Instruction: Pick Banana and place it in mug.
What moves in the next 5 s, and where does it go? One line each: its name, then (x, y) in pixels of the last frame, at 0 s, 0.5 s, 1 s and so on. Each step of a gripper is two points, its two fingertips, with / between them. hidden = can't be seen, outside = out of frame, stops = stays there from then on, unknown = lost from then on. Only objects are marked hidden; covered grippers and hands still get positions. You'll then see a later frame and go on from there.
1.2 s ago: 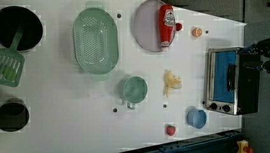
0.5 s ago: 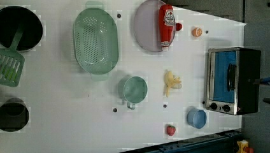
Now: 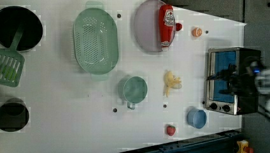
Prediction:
peeled yellow toy banana: (172, 82) (172, 82) (171, 83) (171, 85) (178, 82) (198, 85) (217, 86) (196, 95) (154, 107) (141, 98) (134, 90)
black robot gripper: (208, 78)/(219, 92) (181, 89)/(186, 88) (172, 85)/(177, 85) (166, 85)/(170, 84) (175, 82)/(178, 82) (193, 84)/(197, 84) (212, 85)/(216, 86) (190, 95)/(194, 96) (149, 106)/(153, 106) (136, 97)/(139, 97) (132, 88)/(136, 87)

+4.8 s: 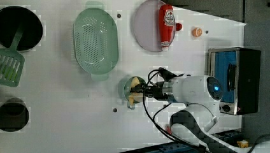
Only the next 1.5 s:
black robot gripper: (130, 90)/(134, 89) (142, 86)/(147, 85) (186, 87)/(192, 87) outside

